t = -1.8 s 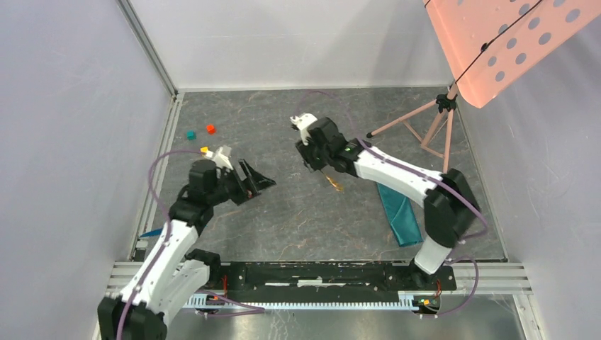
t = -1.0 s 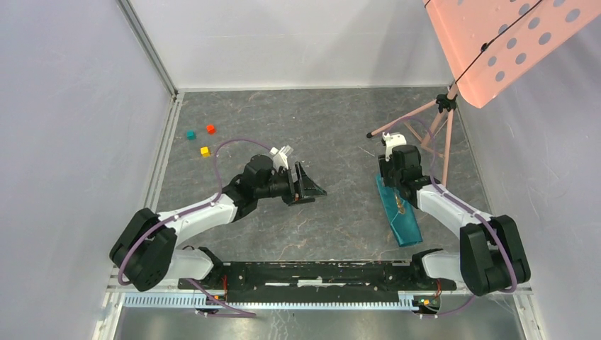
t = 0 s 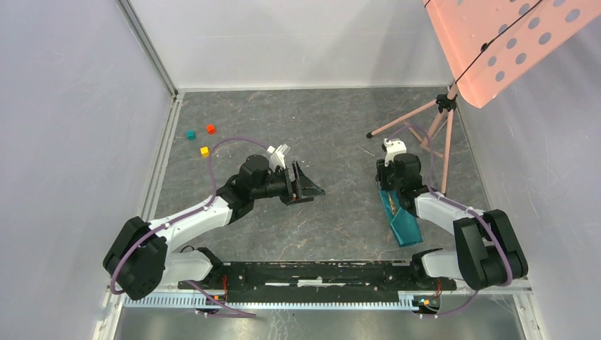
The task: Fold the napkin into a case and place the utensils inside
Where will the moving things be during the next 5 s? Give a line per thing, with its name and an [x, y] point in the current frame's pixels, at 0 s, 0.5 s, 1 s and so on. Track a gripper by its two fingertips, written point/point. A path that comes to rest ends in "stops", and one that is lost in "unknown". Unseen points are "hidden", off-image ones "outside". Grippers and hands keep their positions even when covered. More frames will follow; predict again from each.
gold spoon: [390, 197] [392, 207] hidden hidden hidden hidden hidden hidden hidden [394, 212] hidden
blue knife: hidden hidden hidden hidden hidden hidden [182, 226] [184, 220] [254, 206] [309, 215] [312, 216]
robot's left gripper: [314, 198]/[324, 193] [314, 198]/[324, 193] [313, 198]/[324, 193] [313, 198]/[324, 193] [248, 190]/[264, 173] [177, 236]/[181, 210] [178, 240]/[179, 223] [176, 223]/[176, 221] [249, 201]/[251, 199] [285, 216]/[302, 200] [240, 190]/[255, 180]
robot's right gripper: [378, 176]/[386, 175] [380, 184]/[388, 183] [382, 193]/[390, 192] [383, 198]/[392, 197] [366, 186]/[387, 181] [348, 197]/[367, 187] [349, 195]/[368, 183] [349, 194]/[368, 183] [348, 195]/[368, 184] [338, 201]/[356, 191] [301, 211]/[313, 197]

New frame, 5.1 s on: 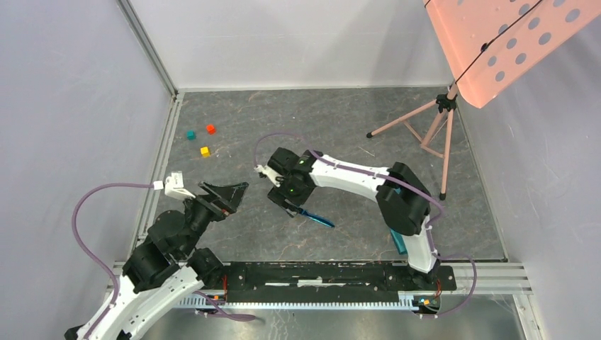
blue knife: [312, 216] [312, 216] [312, 216] [319, 198] [344, 182] [382, 175] [388, 177] [388, 189] stops
robot's left gripper: [232, 189]/[247, 181] [225, 187]/[242, 182] [224, 186]/[242, 182] [226, 186]/[244, 182] [246, 183]/[266, 181] [279, 193]/[298, 194] [282, 194]/[301, 196] [287, 195]/[305, 196] [313, 204]/[328, 205] [328, 216]/[340, 216] [327, 217]/[339, 217]
robot's right gripper: [292, 214]/[303, 199] [300, 221]/[307, 209] [305, 214]/[306, 212] [313, 202]/[313, 202] [352, 180]/[352, 180] [388, 177]/[388, 177] [393, 182]/[393, 182] [394, 191]/[394, 191] [380, 182]/[395, 178] [375, 177]/[384, 175] [375, 172]/[377, 171]

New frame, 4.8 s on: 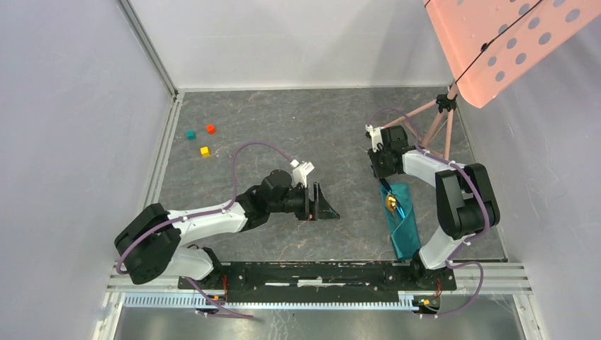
blue knife: [391, 195] [389, 189] [381, 184] [379, 184] [379, 185] [379, 186] [382, 184] [388, 188] [391, 193] [393, 195] [394, 199]
robot's left gripper: [327, 216]/[339, 216] [328, 217]/[340, 217] [329, 216]/[341, 216] [329, 216]/[342, 217] [328, 218]/[340, 218] [326, 219]/[338, 220] [326, 220]/[338, 220] [326, 220]/[338, 220] [327, 219]/[338, 220] [329, 219]/[341, 219] [365, 205]/[365, 205]
robot's right gripper: [376, 174]/[379, 173] [375, 168]/[377, 167] [382, 170]/[382, 170] [365, 175]/[385, 167] [363, 174]/[374, 168] [364, 172]/[368, 169] [368, 162]/[369, 161] [375, 166]/[377, 165] [383, 171]/[385, 170] [385, 174]/[387, 173] [388, 179]/[389, 178]

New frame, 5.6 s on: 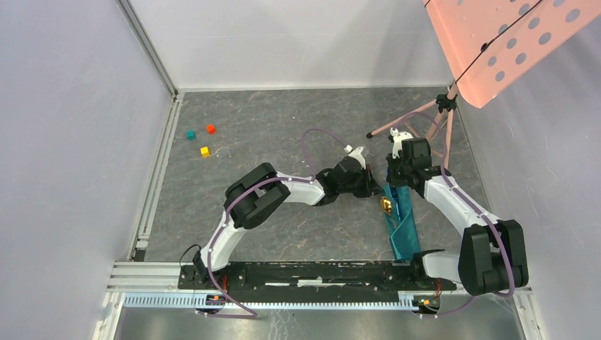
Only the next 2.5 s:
blue knife: [396, 200] [396, 202] [397, 205] [400, 210] stops
robot's left gripper: [384, 192]/[384, 192] [388, 190]/[388, 190] [386, 191]/[386, 191] [386, 190]/[386, 190] [386, 190]/[386, 190] [378, 180]/[384, 179]
robot's right gripper: [390, 178]/[392, 178] [391, 181]/[393, 181] [392, 185]/[393, 185] [396, 197]/[398, 197] [399, 200]/[403, 199] [380, 189]/[397, 184]

